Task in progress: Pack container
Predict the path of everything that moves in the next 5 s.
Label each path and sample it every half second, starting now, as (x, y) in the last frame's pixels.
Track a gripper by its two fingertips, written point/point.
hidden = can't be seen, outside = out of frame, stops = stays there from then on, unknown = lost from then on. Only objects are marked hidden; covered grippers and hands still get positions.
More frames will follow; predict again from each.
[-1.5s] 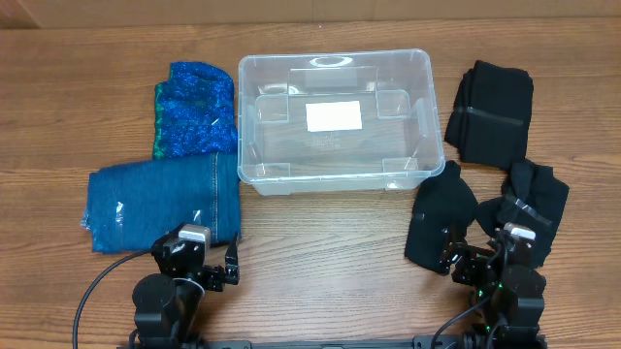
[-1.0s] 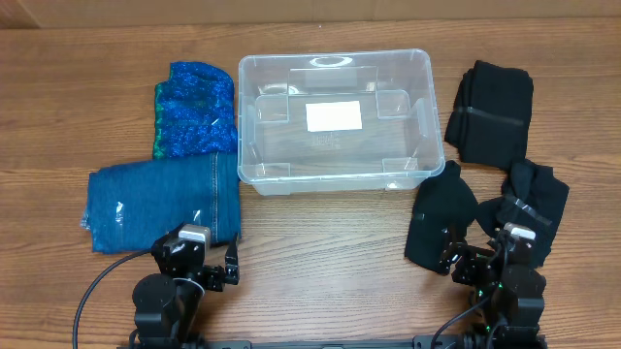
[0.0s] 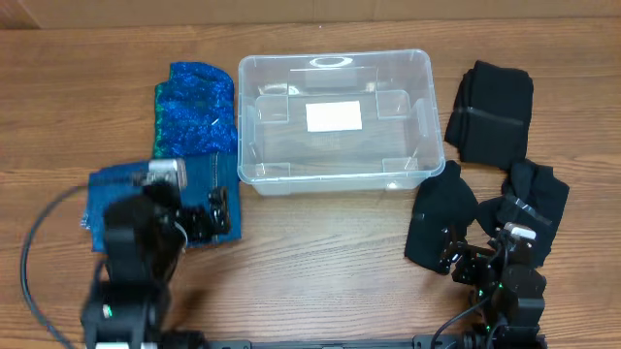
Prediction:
folded blue jeans: (163, 202) (164, 195) (166, 189) (210, 121) (292, 84) (345, 121) stops
sparkly blue garment: (195, 122) (197, 123) (199, 123) (201, 123) (201, 123) (201, 123) (201, 123) (187, 126) (286, 83) (291, 101) (296, 119)
left gripper: (155, 180)/(220, 188) (141, 173)/(182, 180) (127, 166)/(143, 172) (159, 98)/(159, 106) (230, 41)/(235, 57) (256, 56)/(268, 79) (175, 95)/(182, 109) (175, 93)/(179, 103) (274, 47)/(274, 56) (289, 71)/(292, 80) (304, 96)/(311, 104)

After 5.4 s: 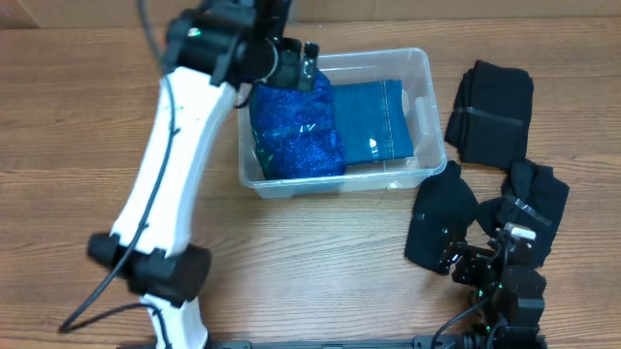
narrow black garment: (440, 217) (440, 217) (440, 217) (436, 219) (427, 209) (383, 151) (366, 128) stops
bunched black garment: (524, 213) (524, 213) (524, 213) (524, 213) (524, 213) (524, 213) (524, 213) (523, 213) (475, 154) (412, 107) (387, 127)
left gripper: (289, 47)/(311, 56) (175, 81)/(194, 84) (155, 91)/(172, 91) stops
right gripper: (449, 229)/(503, 225) (452, 217)/(506, 202) (430, 213)/(448, 186) (436, 215)/(448, 197) (438, 215)/(448, 194) (392, 165)/(407, 119) (496, 177)/(492, 124) (560, 207)/(551, 176) (492, 168)/(492, 154) (427, 118)/(428, 106) (423, 103)/(422, 85)

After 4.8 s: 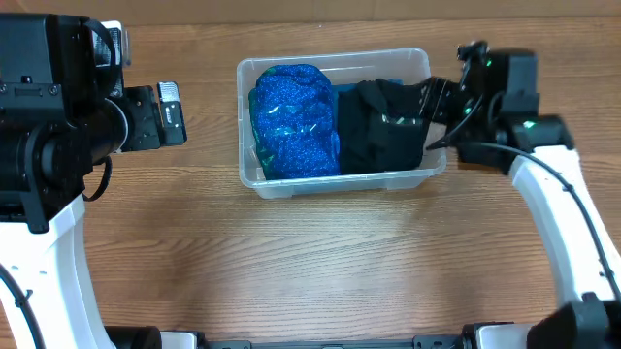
folded rectangular black garment: (491, 115) (491, 115) (491, 115) (490, 116) (467, 82) (398, 105) (380, 117) stops
right gripper: (412, 111)/(412, 97) (440, 92)/(437, 68) (523, 122)/(507, 87) (526, 136)/(517, 117) (483, 98)/(481, 86) (407, 104)/(411, 85) (378, 120)/(384, 89) (365, 132)/(371, 89) (404, 147)/(419, 109) (473, 147)/(545, 143) (447, 189)/(506, 184)

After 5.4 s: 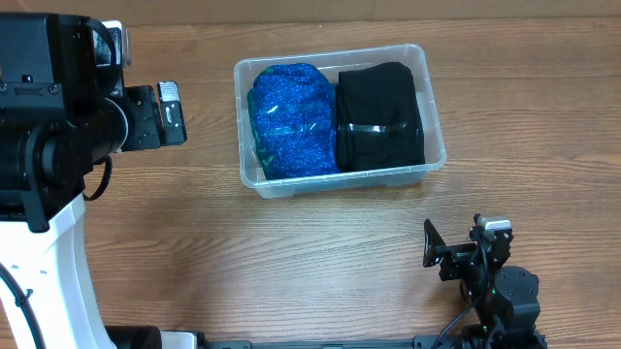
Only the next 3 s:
left gripper: (155, 91)/(172, 91) (155, 91)/(172, 91) (73, 94)/(158, 96) (103, 173)/(187, 167) (154, 215)/(210, 210) (161, 213)/(215, 208) (161, 213)/(215, 208)

